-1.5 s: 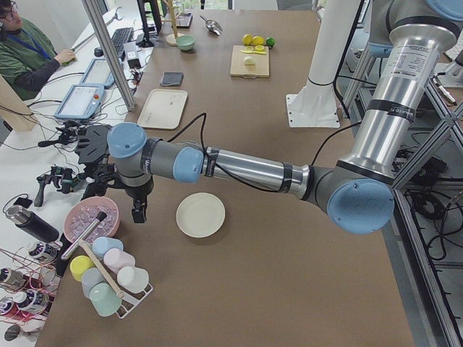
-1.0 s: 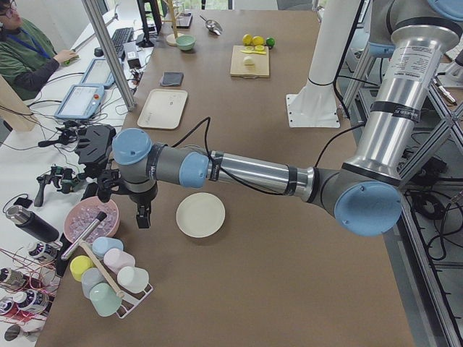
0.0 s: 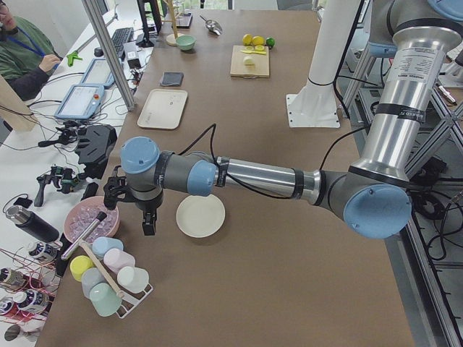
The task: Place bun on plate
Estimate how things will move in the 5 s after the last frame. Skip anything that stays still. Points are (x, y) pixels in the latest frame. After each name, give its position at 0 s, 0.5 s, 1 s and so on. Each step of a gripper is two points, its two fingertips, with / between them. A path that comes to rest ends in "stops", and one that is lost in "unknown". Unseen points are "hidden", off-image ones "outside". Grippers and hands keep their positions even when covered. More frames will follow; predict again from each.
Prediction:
round cream plate: (200, 215) (200, 215) (200, 215) (200, 215) (200, 215) (200, 215) (200, 215) (198, 194) (195, 172) (193, 149) (201, 113)
robot's left gripper: (152, 231)/(155, 205) (157, 224)/(160, 198) (168, 227)/(172, 203) (176, 246)/(182, 224) (182, 239)/(189, 221) (187, 238)/(195, 221) (189, 243)/(196, 227) (191, 236)/(192, 234) (184, 221)/(185, 220) (181, 174)/(181, 173) (195, 127)/(195, 126)

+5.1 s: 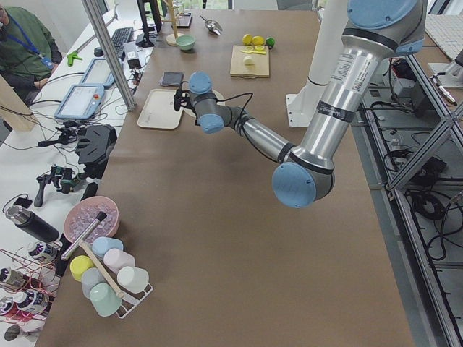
round cream plate: (204, 104) (220, 104) (230, 104) stops
robot's left gripper: (199, 121)/(200, 120) (219, 114)/(220, 113) (230, 120)/(230, 118) (224, 118)/(225, 106) (188, 122)/(192, 105) (158, 144)/(167, 125) (152, 154)/(161, 134) (149, 158)/(158, 138) stops
robot's right gripper: (202, 6)/(202, 1) (202, 7)/(203, 1) (202, 7)/(202, 2) (202, 9)/(202, 3) (205, 16)/(203, 11) (218, 39)/(216, 34) (234, 57)/(231, 50) (243, 63)/(241, 55) (243, 59)/(242, 51) (247, 61)/(245, 52) (248, 63)/(247, 55)

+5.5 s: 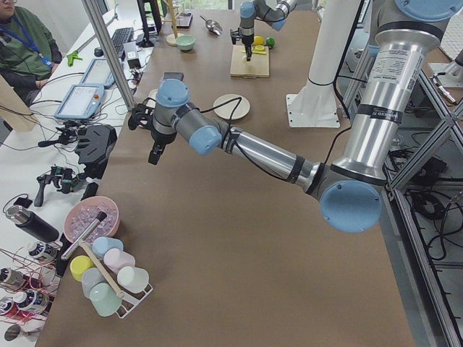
small pale bun: (247, 59) (236, 58) (237, 69) (240, 82) (239, 90) (237, 98) (236, 103) (235, 106) (235, 109) stops
robot's left gripper: (154, 162)/(164, 143) (158, 161)/(169, 142) (163, 158)/(173, 140) (163, 156)/(174, 138) (165, 155)/(174, 136) (167, 158)/(175, 139) (166, 158)/(174, 139) (166, 157)/(174, 138) (149, 172)/(156, 151) (127, 200)/(132, 176) (125, 212)/(127, 185)
robot's right gripper: (246, 60)/(246, 58) (236, 58)/(235, 57) (231, 69)/(231, 68) (240, 83)/(239, 82) (241, 98)/(240, 97) (238, 104)/(236, 101) (236, 102)/(230, 95) (226, 95)/(221, 87) (208, 72)/(205, 66) (193, 42)/(192, 36) (191, 18)/(190, 12)

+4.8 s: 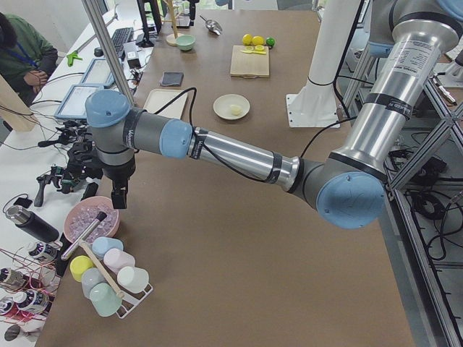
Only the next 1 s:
robot's left gripper: (123, 207)/(126, 181) (130, 225)/(133, 198) (135, 232)/(137, 205)
robot's right gripper: (190, 25)/(189, 18) (196, 10)/(195, 3) (202, 7)/(200, 1)

